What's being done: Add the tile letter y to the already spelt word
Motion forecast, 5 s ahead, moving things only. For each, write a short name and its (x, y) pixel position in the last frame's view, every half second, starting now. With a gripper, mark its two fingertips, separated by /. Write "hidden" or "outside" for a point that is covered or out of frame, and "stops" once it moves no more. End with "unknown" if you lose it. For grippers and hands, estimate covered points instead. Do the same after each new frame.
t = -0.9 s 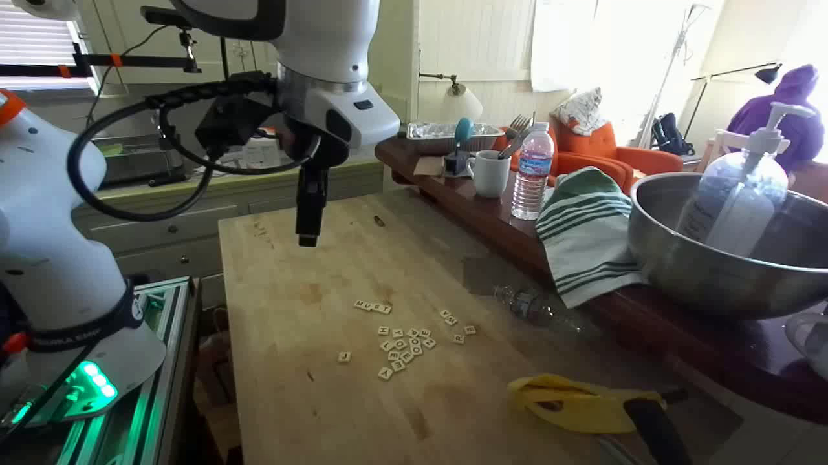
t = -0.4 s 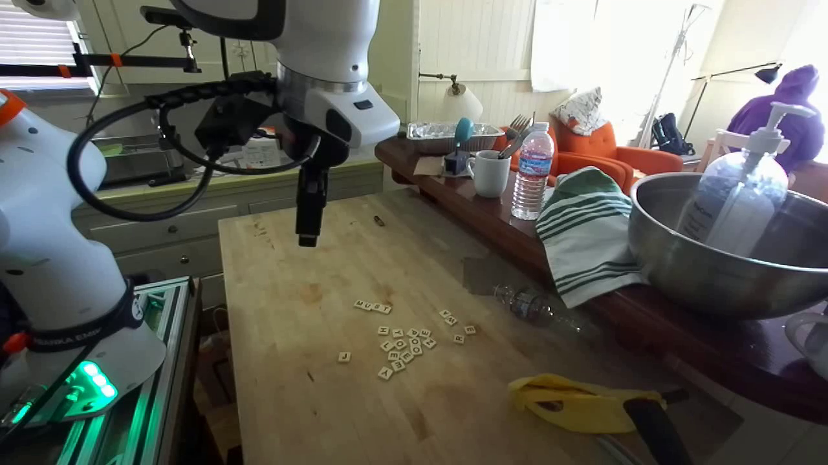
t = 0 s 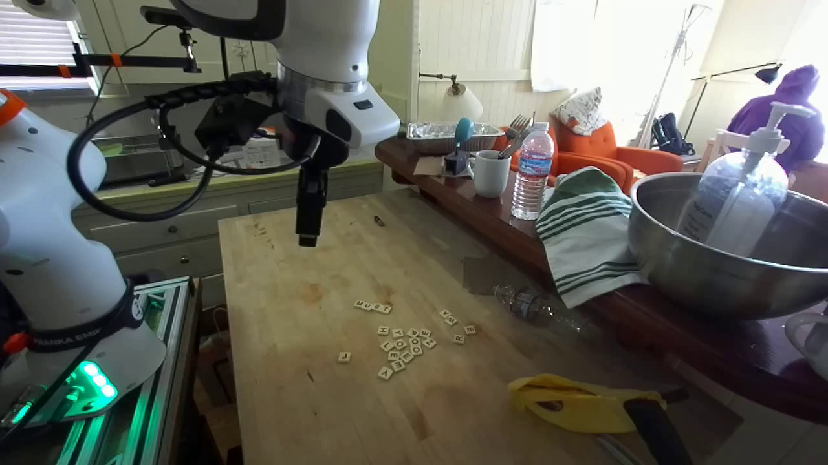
gripper: (306, 247)/(311, 206) (306, 247)/(311, 206) (350, 271)/(344, 234) (374, 317)/(361, 283) (377, 323)/(364, 289) (392, 336)/(385, 316) (398, 331)/(398, 330) (402, 335)/(401, 334) (402, 330)/(402, 330) (404, 324)/(403, 324) (404, 321)/(403, 321)

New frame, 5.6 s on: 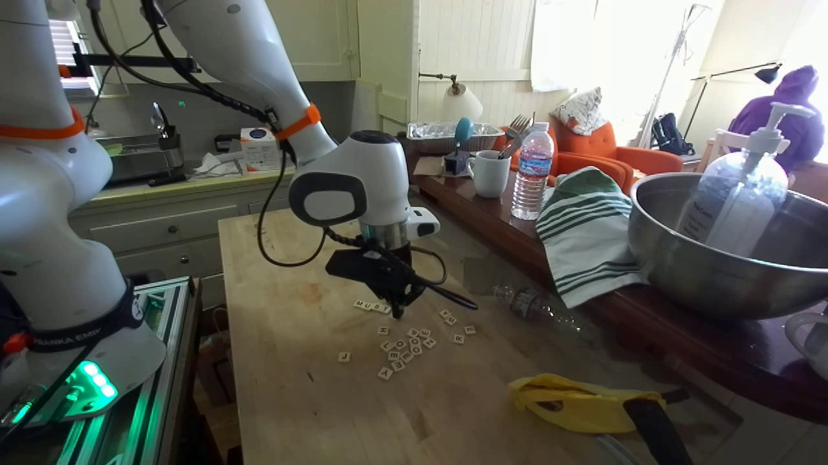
gripper: (399, 315)/(398, 315) (396, 314)/(395, 314) (393, 313)/(393, 313) (393, 313)/(392, 312) (391, 311)/(391, 311) (385, 307)/(385, 307) (384, 299)/(384, 299) (383, 300)/(364, 295) (381, 298)/(346, 287) stops

